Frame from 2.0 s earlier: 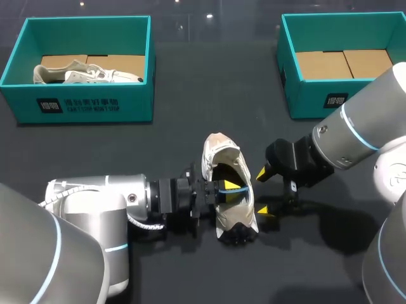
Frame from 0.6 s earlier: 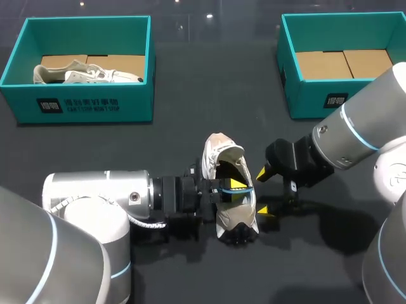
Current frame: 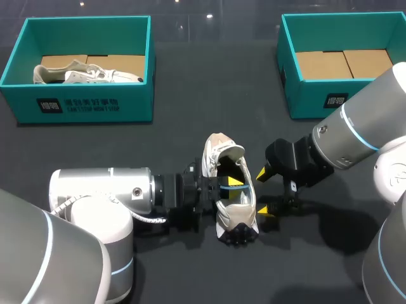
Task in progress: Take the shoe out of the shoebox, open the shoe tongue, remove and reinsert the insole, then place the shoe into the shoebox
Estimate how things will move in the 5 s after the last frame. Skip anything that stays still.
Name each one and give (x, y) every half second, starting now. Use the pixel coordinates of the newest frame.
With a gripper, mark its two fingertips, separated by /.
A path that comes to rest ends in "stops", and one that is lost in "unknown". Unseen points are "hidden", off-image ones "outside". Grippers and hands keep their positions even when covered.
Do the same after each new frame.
black insole with blue edge: (228, 174) (229, 176) (229, 175) (229, 175) (229, 176) (229, 176) (229, 175) (229, 178) (229, 180) (229, 182) (230, 184)
robot's left gripper: (242, 187)/(242, 189) (247, 181)/(247, 195) (246, 190)/(246, 192) (244, 185)/(244, 187) (245, 181)/(246, 194) (243, 190)/(243, 193) (246, 188)/(246, 190) (243, 186)/(242, 199) (241, 194)/(241, 196) (242, 188)/(240, 199) (234, 188)/(231, 201)

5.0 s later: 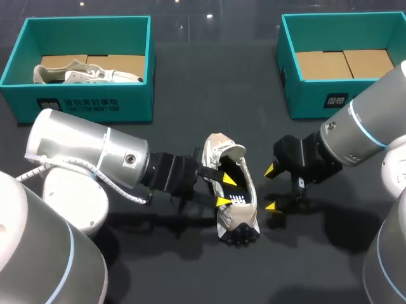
robot's left gripper: (234, 188)/(231, 201) (223, 186)/(218, 198) (206, 181)/(200, 191) (188, 180)/(188, 180) (187, 175)/(187, 175) (198, 176)/(198, 176) (217, 178)/(217, 178) (230, 190)/(230, 190) (237, 209)/(237, 209) (245, 207)/(245, 207) (248, 212)/(248, 212)
robot's right gripper: (267, 211)/(267, 181) (296, 206)/(294, 176) (300, 206)/(298, 175) (321, 199)/(319, 169) stops

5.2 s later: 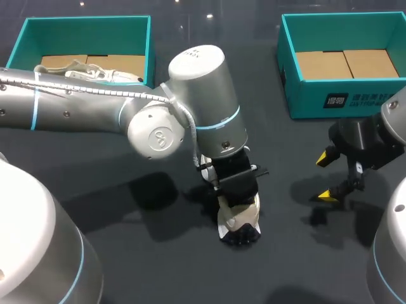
robot's left gripper: (248, 213)/(248, 213) (247, 205)/(247, 205) (242, 213)/(242, 213) (243, 205)/(243, 205) (249, 213)/(249, 213) (239, 205)/(239, 205) (239, 194)/(239, 194) (239, 190)/(233, 192) (233, 183)/(220, 188) (247, 185)/(215, 194) (250, 174)/(217, 183)

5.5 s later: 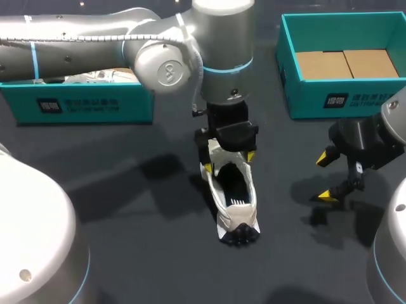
robot's left gripper: (244, 160)/(211, 170) (237, 133)/(206, 143) (232, 136)/(216, 141) (234, 156)/(221, 159) (240, 168)/(230, 170) (241, 181)/(232, 183) (235, 171)/(225, 174) (235, 153)/(210, 163) (241, 152)/(208, 164) (244, 158)/(224, 180) (241, 160)/(241, 190)

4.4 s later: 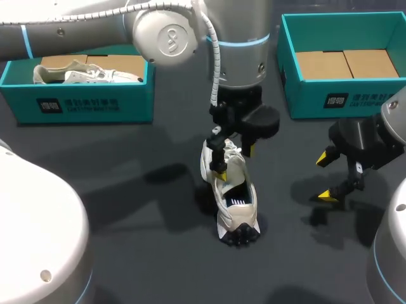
beige and white sneaker: (230, 189) (230, 189) (230, 189) (230, 189) (230, 189) (228, 186) (226, 182) (228, 164) (221, 121) (214, 98) (197, 76)
robot's left gripper: (245, 158)/(222, 179) (243, 160)/(239, 190) (234, 179)/(247, 210) (239, 195)/(251, 224) (239, 207)/(249, 232) (242, 219)/(248, 235) (239, 227)/(243, 235) (240, 212)/(242, 218) (228, 166)/(230, 171) (226, 152)/(227, 157) (205, 122)/(206, 128)

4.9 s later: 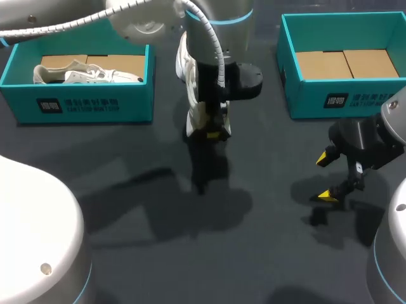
beige and white sneaker: (204, 84) (169, 43) (130, 18) (98, 3) (78, 4) (58, 5) (45, 4) (43, 4) (51, 5) (61, 6) (69, 10)
robot's left gripper: (212, 132)/(213, 137) (176, 87)/(177, 92) (140, 63)/(140, 67) (110, 35)/(109, 38) (81, 23)/(80, 26) (48, 13)/(47, 15) (42, 9)/(41, 11) (23, 6)/(19, 9) (19, 7)/(14, 8) (15, 5)/(8, 6) (14, 11)/(7, 11)

